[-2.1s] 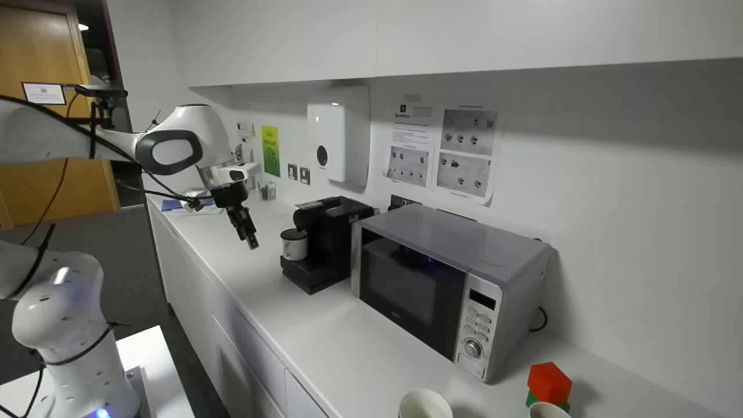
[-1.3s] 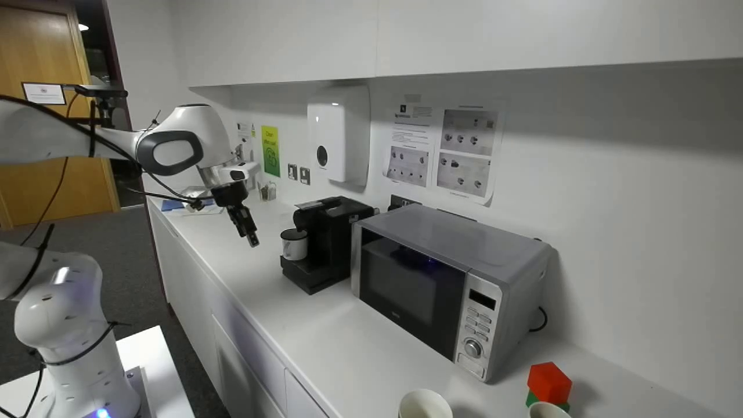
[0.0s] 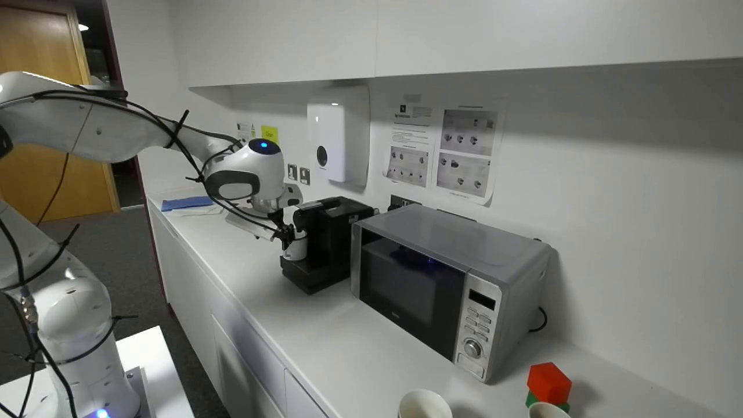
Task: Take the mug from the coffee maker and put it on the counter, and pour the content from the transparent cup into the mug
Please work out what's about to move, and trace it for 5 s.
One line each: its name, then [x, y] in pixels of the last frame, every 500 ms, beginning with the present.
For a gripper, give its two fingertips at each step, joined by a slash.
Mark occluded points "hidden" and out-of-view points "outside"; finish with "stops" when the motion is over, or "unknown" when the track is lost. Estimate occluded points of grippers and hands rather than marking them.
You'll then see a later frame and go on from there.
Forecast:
gripper: [285, 249]/[261, 238] [292, 247]/[268, 235] [300, 252]/[277, 239] [298, 253]/[275, 239] [292, 257]/[269, 245] [292, 264]/[269, 252] [294, 262]/[270, 251] [295, 257]/[271, 247] [293, 255]/[274, 248] [286, 254]/[281, 252] [286, 254]/[282, 252]

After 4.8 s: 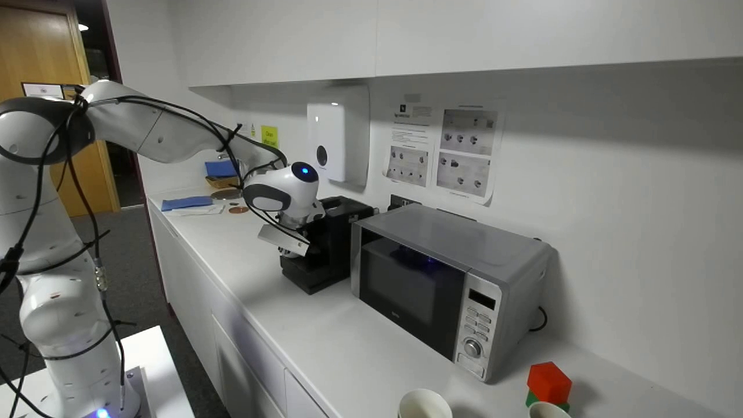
white mug with dark rim: [293, 244] [289, 242] [287, 241] [287, 240] [287, 240] [287, 242] [287, 242] [280, 240] [275, 236] [264, 232] [251, 228]
gripper: [286, 254]/[282, 252] [285, 251]/[281, 249] [281, 244]/[277, 243] [281, 242]/[277, 241] [280, 242]/[276, 240] [280, 243]/[276, 241] [280, 245]/[276, 244] [275, 242]/[271, 241] [270, 239]/[266, 237] [262, 229]/[258, 228] [247, 226]/[242, 225]

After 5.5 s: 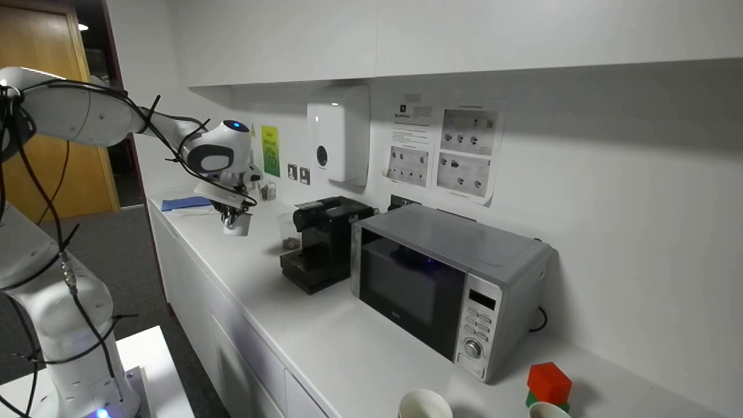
white mug with dark rim: [237, 224] [232, 225] [229, 225] [229, 225] [228, 225] [226, 224] [224, 223] [221, 221] [220, 218] [224, 215] [229, 219]

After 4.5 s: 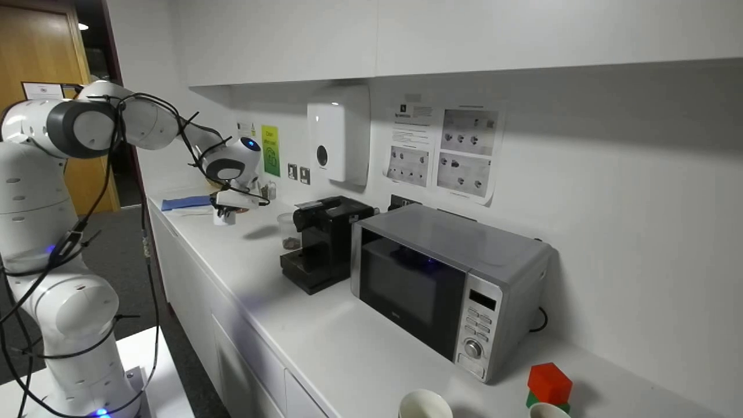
white mug with dark rim: [224, 215] [229, 219] [234, 223] [238, 223] [240, 226] stops
gripper: [225, 217]/[221, 217] [231, 222]/[227, 221] [236, 226]/[233, 226] [241, 226]/[237, 226] [243, 228]/[239, 229] [245, 235]/[242, 235] [249, 235]/[242, 235] [257, 230]/[239, 230] [252, 219]/[230, 220] [255, 211]/[231, 211] [263, 209]/[241, 208]

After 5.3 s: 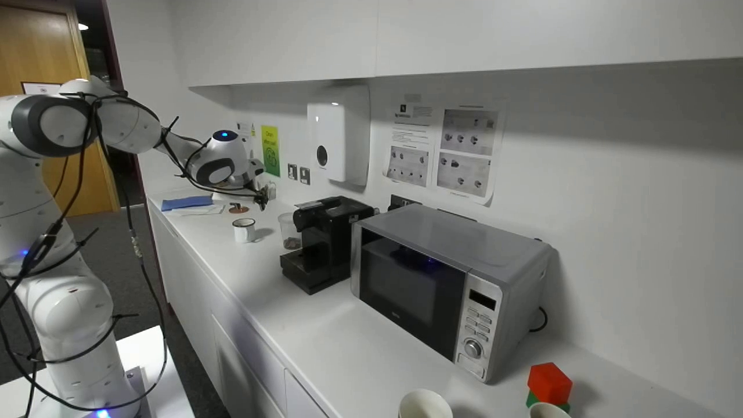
gripper: [263, 210]/[241, 208] [269, 208]/[248, 205] [285, 205]/[269, 199] [298, 201]/[285, 196] [298, 203]/[285, 197] [298, 203]/[285, 197] [295, 203]/[282, 197] [290, 209]/[276, 203] [288, 212]/[275, 206] [294, 210]/[285, 202] [294, 213]/[287, 205]

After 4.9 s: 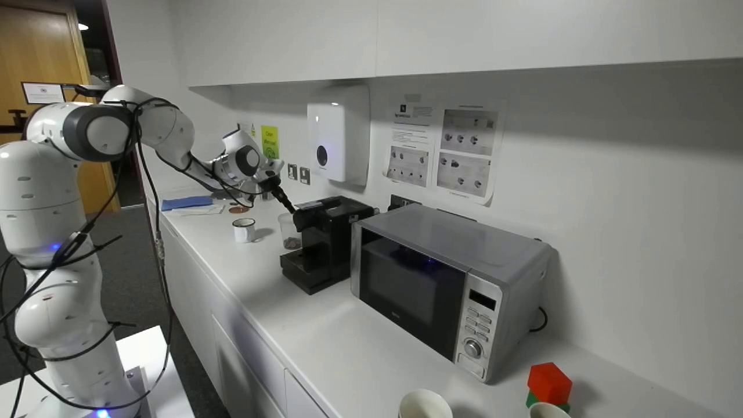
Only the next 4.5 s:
gripper: [294, 212]/[287, 204] [296, 216]/[290, 209] [299, 218]/[293, 212] [296, 222]/[291, 216] [299, 228]/[294, 221] [300, 231]/[297, 228] [299, 228]/[298, 227] [297, 226]/[296, 226] [288, 224]/[287, 224] [280, 223]/[279, 223]

